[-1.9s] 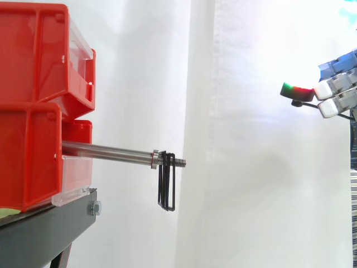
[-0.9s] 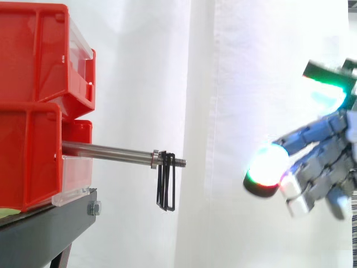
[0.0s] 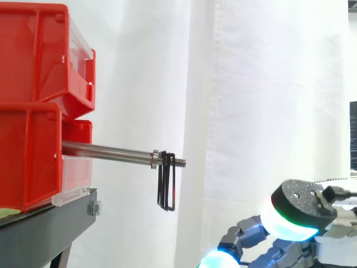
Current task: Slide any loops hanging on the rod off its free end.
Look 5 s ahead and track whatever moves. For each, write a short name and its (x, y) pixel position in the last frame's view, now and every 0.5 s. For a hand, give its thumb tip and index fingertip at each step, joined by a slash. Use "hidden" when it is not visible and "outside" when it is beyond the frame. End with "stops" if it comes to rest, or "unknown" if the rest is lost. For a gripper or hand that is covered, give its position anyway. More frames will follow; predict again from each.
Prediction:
black rectangular loop: (161, 180) (162, 180) (161, 180) (162, 180) (162, 180) (162, 180) (162, 180) (162, 180) (164, 180) (166, 178) (170, 176)
black rectangular loop: (165, 181) (166, 181) (165, 181) (166, 181) (166, 181) (166, 181) (166, 181) (165, 181) (166, 181) (168, 180) (171, 177)
black rectangular loop: (171, 182) (171, 182) (171, 182) (171, 182) (171, 182) (171, 182) (171, 182) (171, 182) (171, 182) (173, 181) (177, 179)
robot hand with glowing fingertips: (271, 222)/(211, 267) (252, 190)/(184, 232) (231, 207)/(162, 239) (221, 175)/(146, 215) (217, 174)/(141, 217) (215, 179)/(138, 227) (209, 181)/(132, 227) (201, 182)/(128, 220) (200, 187)/(128, 220) (196, 192)/(136, 217) (191, 195)/(147, 211)

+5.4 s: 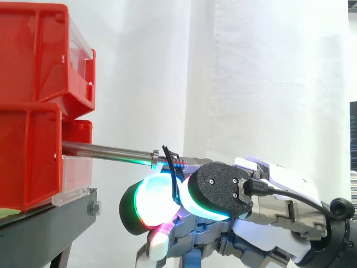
black rectangular loop: (172, 175) (175, 174) (180, 203) (184, 209) (193, 190) (204, 179) (216, 168) (227, 158) (239, 158) (244, 162) (247, 162)
black rectangular loop: (174, 175) (176, 174) (181, 203) (185, 209) (195, 192) (206, 179) (217, 168) (229, 157) (241, 156) (247, 161) (249, 160)
black rectangular loop: (181, 178) (181, 177) (186, 205) (190, 211) (199, 192) (209, 180) (220, 169) (231, 158) (244, 153) (249, 159) (251, 160)
steel rod with threaded end: (124, 156) (124, 156) (126, 166) stops
robot hand with glowing fingertips: (188, 198)/(155, 207) (190, 195)/(158, 204) (192, 225)/(162, 235) (196, 228)/(167, 244) (210, 207)/(182, 230) (221, 190)/(197, 214) (232, 173)/(212, 198) (243, 157)/(227, 182) (256, 161)/(230, 172) (259, 161)/(233, 173) (256, 155)/(237, 174)

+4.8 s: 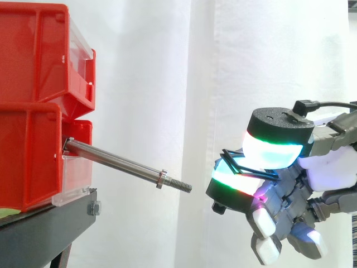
black rectangular loop: (247, 166) (248, 155) (249, 161) (250, 165) (250, 168) (250, 167) (254, 170) (258, 156) (255, 172) (251, 168) (249, 163)
black rectangular loop: (250, 165) (248, 154) (250, 159) (251, 159) (253, 160) (252, 163) (255, 165) (257, 153) (255, 165) (254, 160) (252, 157)
black rectangular loop: (252, 164) (251, 155) (252, 159) (253, 159) (254, 159) (253, 160) (257, 162) (260, 151) (257, 163) (256, 159) (254, 155)
robot hand with glowing fingertips: (259, 160)/(235, 175) (252, 149)/(238, 173) (255, 152)/(239, 175) (256, 154)/(239, 175) (257, 155)/(239, 175) (249, 150)/(240, 176) (252, 152)/(246, 177) (247, 145)/(252, 173) (254, 155)/(245, 179) (257, 157)/(242, 175) (252, 152)/(242, 172)

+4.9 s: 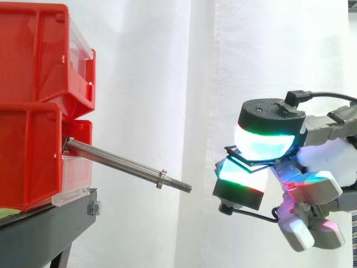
black rectangular loop: (250, 162) (248, 164) (246, 165) (247, 167) (249, 178) (247, 189) (256, 174) (262, 174) (268, 184) (274, 192) (277, 195)
black rectangular loop: (253, 157) (250, 158) (248, 158) (247, 160) (249, 173) (247, 184) (253, 172) (258, 171) (265, 180) (271, 187) (274, 188)
black rectangular loop: (255, 155) (252, 156) (250, 157) (249, 158) (250, 170) (248, 181) (255, 170) (260, 169) (267, 178) (273, 184) (276, 186)
robot hand with glowing fingertips: (253, 152)/(242, 173) (251, 153)/(239, 172) (249, 154)/(236, 172) (243, 147)/(237, 173) (244, 155)/(238, 181) (246, 165)/(230, 191) (244, 161)/(240, 184) (247, 160)/(245, 184) (254, 167)/(252, 190) (260, 173)/(257, 195) (269, 170)/(258, 194)

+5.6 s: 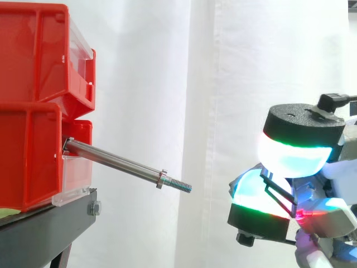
black rectangular loop: (281, 199) (283, 200) (283, 180) (283, 179) (275, 181) (275, 173) (274, 171) (272, 176) (269, 179) (267, 186) (264, 191)
black rectangular loop: (278, 189) (283, 193) (279, 174) (278, 173) (271, 174) (270, 165) (270, 163) (269, 169) (268, 171) (267, 177) (264, 182)
black rectangular loop: (279, 187) (285, 190) (281, 172) (280, 171) (273, 172) (271, 163) (271, 162) (270, 167) (270, 169) (270, 176) (271, 184)
robot hand with glowing fingertips: (279, 166)/(259, 192) (276, 164)/(259, 192) (268, 156)/(268, 184) (265, 156)/(267, 184) (277, 164)/(260, 184) (261, 151)/(264, 179) (262, 154)/(264, 179) (275, 157)/(260, 181) (265, 147)/(258, 183) (262, 161)/(252, 190) (278, 173)/(250, 191)

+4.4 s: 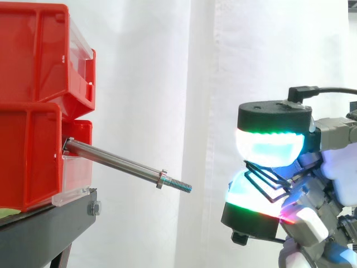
black rectangular loop: (267, 184) (264, 193) (264, 185) (263, 181) (262, 179) (261, 176) (254, 174) (245, 161) stops
black rectangular loop: (268, 176) (264, 183) (264, 179) (263, 176) (262, 174) (261, 172) (255, 169) (248, 157) stops
black rectangular loop: (270, 174) (271, 185) (275, 183) (277, 179) (278, 175) (280, 171) (274, 177) (265, 169) (263, 166) (266, 175) (271, 179)
robot hand with glowing fingertips: (258, 158)/(253, 190) (279, 175)/(250, 192) (270, 165)/(250, 188) (267, 162)/(253, 186) (266, 161)/(258, 185) (265, 159)/(262, 183) (276, 170)/(251, 180) (272, 162)/(243, 168) (271, 161)/(240, 165) (268, 152)/(240, 164) (261, 138)/(241, 164)

